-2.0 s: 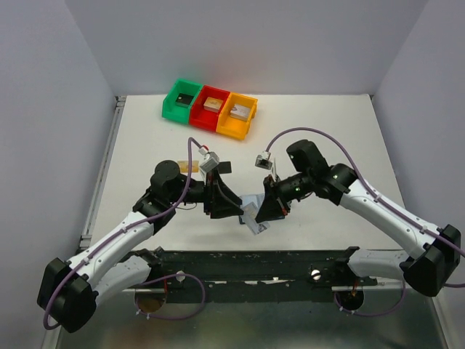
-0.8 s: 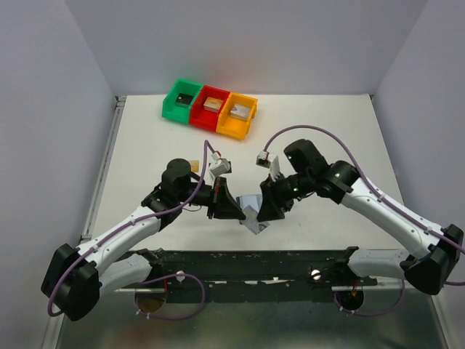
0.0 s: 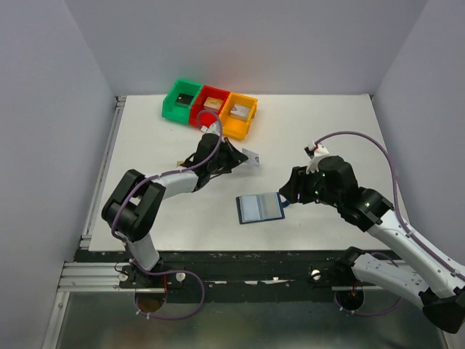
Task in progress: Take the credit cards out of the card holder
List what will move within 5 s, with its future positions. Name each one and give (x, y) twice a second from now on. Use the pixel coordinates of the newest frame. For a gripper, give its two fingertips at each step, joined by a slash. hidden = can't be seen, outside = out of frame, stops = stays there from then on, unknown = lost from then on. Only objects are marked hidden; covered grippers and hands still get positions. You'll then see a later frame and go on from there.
silver credit card: (249, 157) (250, 161) (251, 165) (250, 168) (250, 168) (250, 168) (250, 168) (250, 168) (250, 168) hidden hidden
robot's left gripper: (247, 156)/(247, 156) (248, 159)/(248, 159) (245, 164)/(247, 163) (236, 169)/(245, 164) (216, 163)/(235, 157) (222, 188)/(240, 187) (236, 187)/(248, 188) (245, 193)/(255, 195) (258, 197)/(268, 201) (258, 200)/(268, 204) (257, 201)/(270, 205)
robot's right gripper: (280, 190)/(292, 187) (277, 189)/(288, 186) (276, 189)/(288, 186) (280, 191)/(293, 188) (287, 194)/(300, 194) (286, 204)/(296, 204) (286, 204)/(289, 204) (280, 200)/(280, 200) (278, 200)/(278, 200) stops

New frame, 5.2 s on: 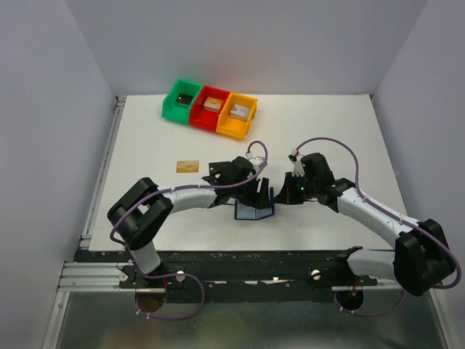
robot's left gripper: (258, 201)/(270, 205) (258, 201)/(270, 205) (257, 199)/(269, 203) (253, 196)/(267, 201) (253, 197)/(266, 202) (254, 198)/(267, 202) (256, 199)/(270, 205) (257, 200)/(268, 205) (251, 197)/(262, 201) (247, 196)/(261, 200) (252, 197)/(268, 204)

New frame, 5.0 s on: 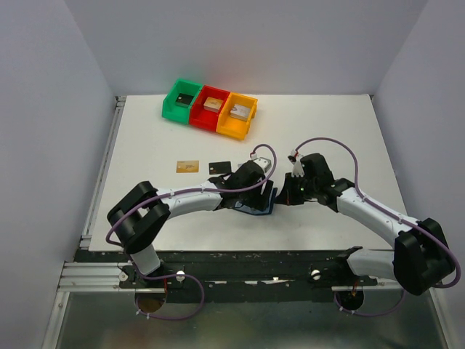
robot's left gripper: (252, 197)/(268, 204) (249, 196)/(267, 204) (242, 193)/(261, 199) (236, 191)/(245, 193) (243, 188)/(248, 189) (246, 193)/(247, 193) (246, 196)/(246, 196) (246, 196)/(246, 196) (244, 198)/(244, 198) (241, 200)/(241, 200) (240, 201)/(240, 201)
robot's right gripper: (277, 201)/(277, 201) (279, 201)/(279, 201) (280, 202)/(286, 202) (278, 193)/(285, 193) (258, 192)/(262, 192) (255, 197)/(259, 198) (255, 201)/(260, 202) (255, 201)/(259, 202) (254, 201)/(255, 201) stops

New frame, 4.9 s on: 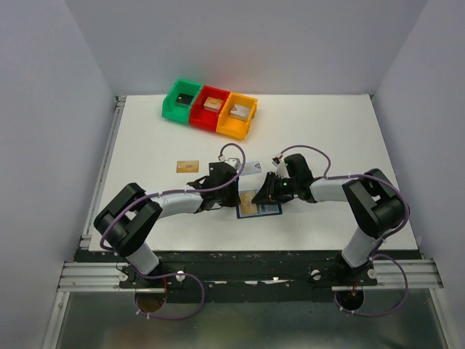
gold credit card: (248, 203) (247, 202) (249, 202) (250, 203) (252, 204) (254, 204) (257, 203) (259, 202) (267, 201) (273, 196) (270, 195)
robot's left gripper: (240, 201)/(240, 201) (240, 201)/(240, 201) (242, 201)/(242, 201) (243, 202)/(243, 202) (243, 203)/(243, 203) (243, 203)/(243, 203) (242, 204)/(242, 204) (242, 204)/(242, 204) (243, 204)/(243, 204) (242, 208)/(242, 208) (241, 186)/(252, 191)
robot's right gripper: (252, 201)/(254, 202) (250, 199)/(252, 201) (249, 201)/(251, 203) (248, 203)/(250, 205) (250, 204)/(252, 205) (252, 203)/(254, 204) (256, 203)/(258, 203) (258, 202)/(259, 203) (267, 202)/(267, 202) (277, 194)/(277, 194) (269, 195)/(269, 195)

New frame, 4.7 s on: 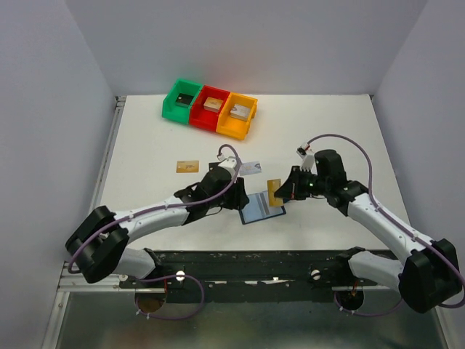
gold credit card: (275, 193) (267, 197) (259, 198) (249, 193) (239, 188) (204, 187) (187, 188) (190, 184) (189, 185) (188, 185) hidden
robot's left gripper: (240, 198)/(249, 200) (242, 191)/(252, 196) (247, 188)/(253, 196) (254, 196)/(255, 199) (254, 199)/(254, 199) (192, 179)/(192, 179) (177, 187)/(177, 187) (182, 182)/(182, 182) (174, 187)/(178, 176) (166, 192)/(176, 176) (220, 188)/(235, 185)
robot's right gripper: (275, 194)/(275, 194) (266, 198)/(266, 198) (263, 203)/(263, 203) (260, 208)/(260, 208) (259, 210)/(261, 205) (265, 192)/(273, 188) (263, 196)/(272, 193) (264, 198)/(272, 195) (266, 199)/(275, 196) (278, 196)/(291, 195) (286, 200)/(299, 202)

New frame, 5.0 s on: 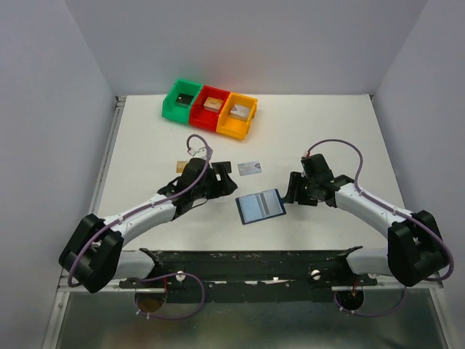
robot's left gripper: (220, 188)/(235, 185) (228, 192)/(242, 192) (231, 194)/(245, 194) (256, 193)/(266, 195) (260, 200)/(268, 203) (259, 200)/(270, 204) (259, 201)/(270, 205) (256, 200)/(266, 203) (250, 197)/(261, 201) (242, 196)/(255, 199) (233, 193)/(247, 197)
robot's right gripper: (286, 200)/(299, 202) (288, 199)/(294, 201) (287, 197)/(287, 197) (281, 200)/(281, 200) (279, 198)/(279, 198) (277, 199)/(277, 199) (277, 199)/(277, 199) (277, 199)/(277, 199) (277, 199)/(277, 199) (277, 199)/(277, 199) (279, 200)/(287, 201)

